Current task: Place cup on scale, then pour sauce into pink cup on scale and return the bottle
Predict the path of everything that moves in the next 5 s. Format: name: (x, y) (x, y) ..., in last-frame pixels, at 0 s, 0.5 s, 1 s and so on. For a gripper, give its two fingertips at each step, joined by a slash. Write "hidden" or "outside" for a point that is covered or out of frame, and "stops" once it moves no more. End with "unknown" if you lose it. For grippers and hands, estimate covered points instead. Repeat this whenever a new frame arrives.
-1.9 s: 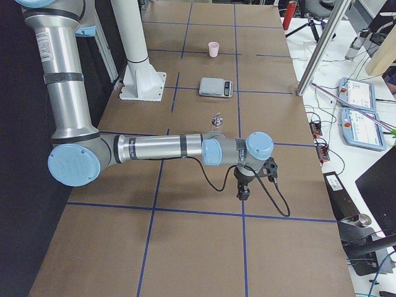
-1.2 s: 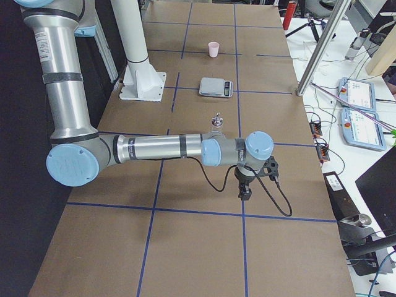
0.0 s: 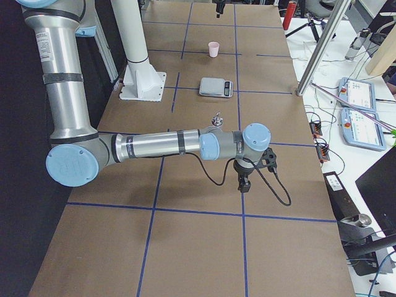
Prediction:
pink cup: (213, 50) (213, 50) (213, 50) (213, 50) (213, 50) (212, 51) (213, 56) (214, 61) (217, 74) (217, 78) (216, 78)
robot's left gripper: (222, 14)/(219, 18) (218, 30)/(215, 35) (216, 37)/(214, 43) (215, 40)/(213, 45) (214, 43)/(212, 47) (215, 44)/(215, 44) (219, 41)/(219, 41) (213, 56)/(213, 56) (215, 71)/(215, 71) stops

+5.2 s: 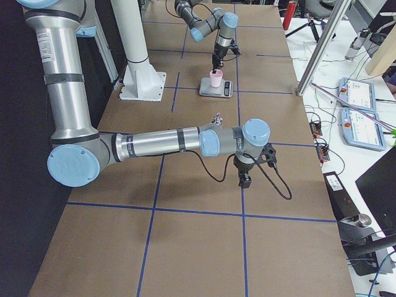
robot's left gripper: (214, 74)/(214, 74) (213, 73)/(214, 75) (210, 62)/(213, 68) (212, 50)/(216, 55) (215, 47)/(218, 52) (217, 43)/(220, 47) (220, 40)/(222, 44) (223, 38)/(225, 43) (227, 33)/(227, 38) (228, 29)/(228, 35) (228, 28)/(228, 34)
robot's right gripper: (236, 165)/(241, 184) (238, 161)/(243, 181) (235, 153)/(240, 173) (228, 141)/(232, 160) (218, 128)/(221, 146) (212, 119)/(215, 135) (207, 117)/(210, 132) (204, 120)/(205, 134) (205, 124)/(204, 137) (209, 127)/(208, 140) (212, 130)/(211, 142)

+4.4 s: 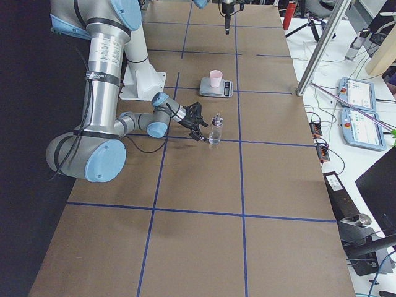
robot's right gripper: (208, 127)/(207, 140) (211, 129)/(210, 141) (212, 129)/(212, 141) (213, 129)/(212, 141) (214, 129)/(213, 141) (214, 129)/(214, 141) (216, 127)/(215, 139) (218, 127)/(217, 139) (219, 127)/(219, 139) (221, 128)/(221, 137) (224, 125)/(224, 133)

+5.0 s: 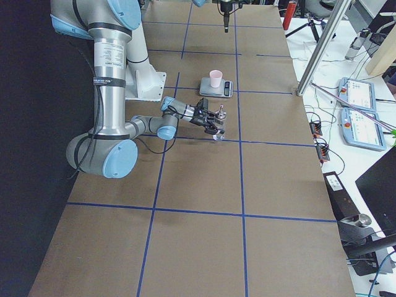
clear glass sauce bottle with metal spout: (220, 124) (217, 113) (214, 101) (212, 94) (211, 90) (211, 90) (212, 92) (214, 90) (214, 88) (215, 86) (215, 84)
robot's left gripper: (228, 27)/(227, 33) (228, 26)/(227, 32) (233, 17)/(231, 24) (235, 10)/(232, 17) stops
robot's right gripper: (224, 124)/(224, 132) (223, 116)/(223, 124) (217, 104)/(219, 109) (214, 96)/(216, 97) (213, 94)/(216, 91) (214, 96)/(217, 92) (215, 97)/(219, 92) (216, 96)/(220, 90) (216, 94)/(221, 86) (216, 92)/(221, 84) (217, 90)/(222, 81)

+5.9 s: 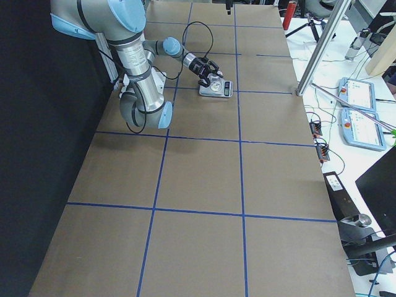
clear glass sauce bottle with metal spout: (216, 82) (217, 81) (217, 84) (217, 87) (216, 95) (215, 108) (215, 118) (215, 124) (216, 127) stops
robot's right gripper: (217, 88)/(223, 79) (218, 88)/(224, 79) (219, 91)/(223, 84) (220, 90)/(222, 88) (221, 97)/(221, 100) (220, 110)/(219, 116) (220, 122)/(218, 130) (221, 126)/(219, 135) (221, 126)/(220, 136) (221, 125)/(219, 137) (215, 124)/(214, 136)

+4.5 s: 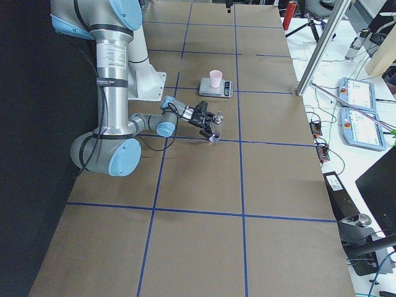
robot's left gripper: (232, 7)/(230, 13) (232, 7)/(230, 13) (232, 7)/(230, 13) (231, 7)/(230, 13) (231, 7)/(229, 14) (230, 6)/(227, 12) (230, 1)/(227, 8) outside/(227, 1) outside outside outside
robot's right gripper: (221, 125)/(219, 137) (215, 124)/(214, 136) (207, 127)/(206, 139) (197, 139)/(197, 153) (199, 151)/(199, 166) (210, 161)/(211, 178) (228, 169)/(231, 188) (235, 174)/(239, 195) (233, 175)/(238, 197) (231, 177)/(235, 200) (231, 179)/(231, 202)

